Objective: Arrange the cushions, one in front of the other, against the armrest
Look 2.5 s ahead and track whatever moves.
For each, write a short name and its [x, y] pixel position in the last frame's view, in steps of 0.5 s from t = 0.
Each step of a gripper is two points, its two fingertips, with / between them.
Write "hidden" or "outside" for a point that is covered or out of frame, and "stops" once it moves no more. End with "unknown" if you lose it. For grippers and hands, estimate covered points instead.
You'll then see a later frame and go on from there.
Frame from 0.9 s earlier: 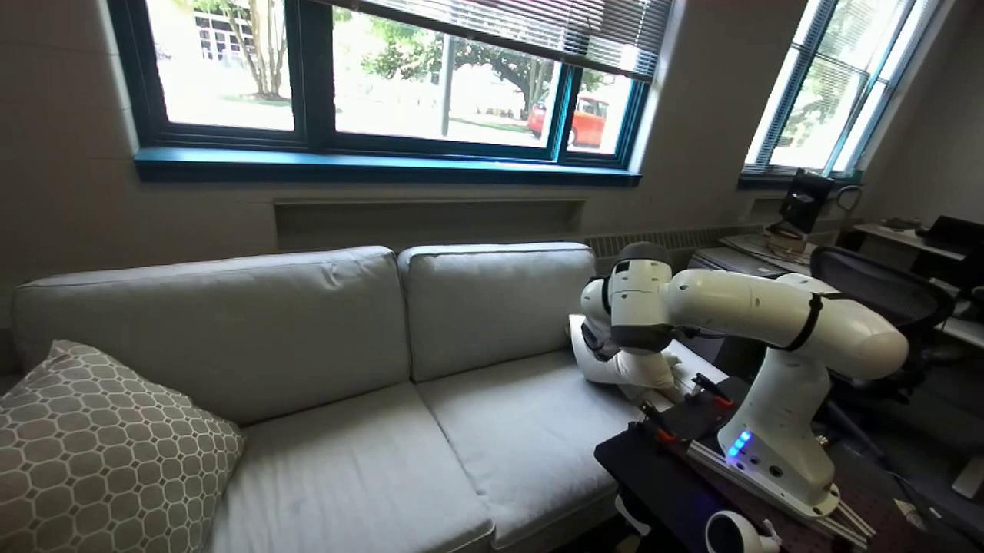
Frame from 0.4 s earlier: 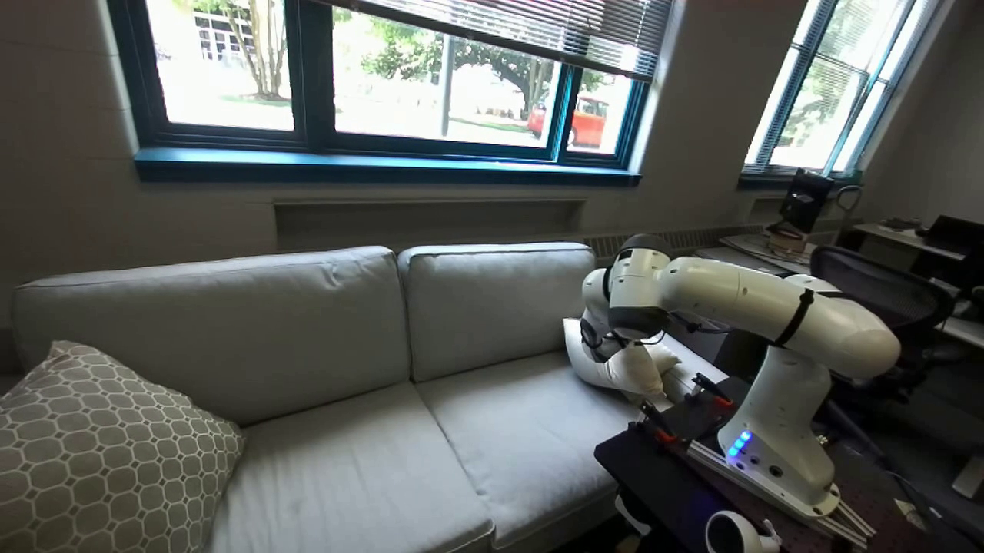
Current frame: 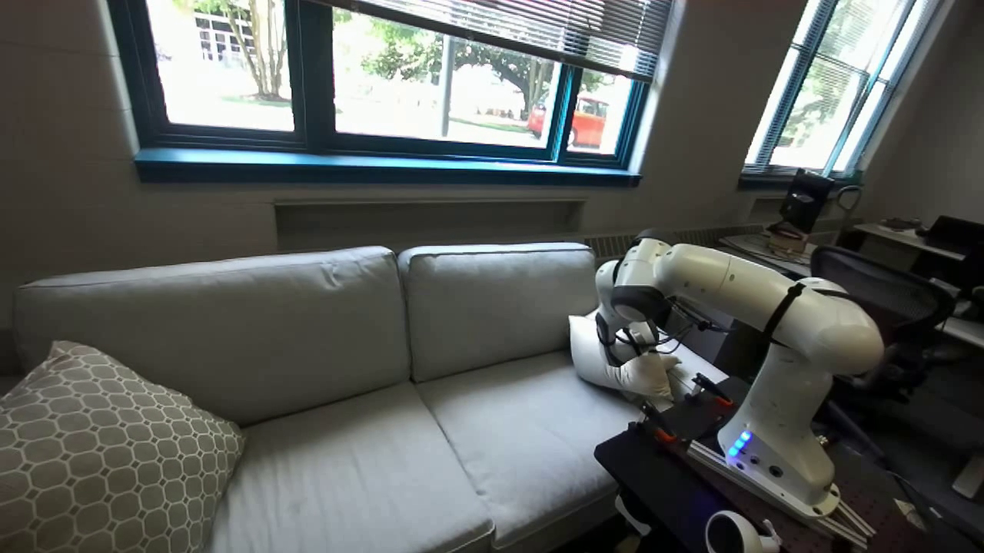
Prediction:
gripper: [632, 336]/[630, 335] [653, 325]/[651, 324] [669, 312]/[655, 306] [651, 282]/[631, 273] [615, 247]/[594, 240] [576, 232]/[555, 228]

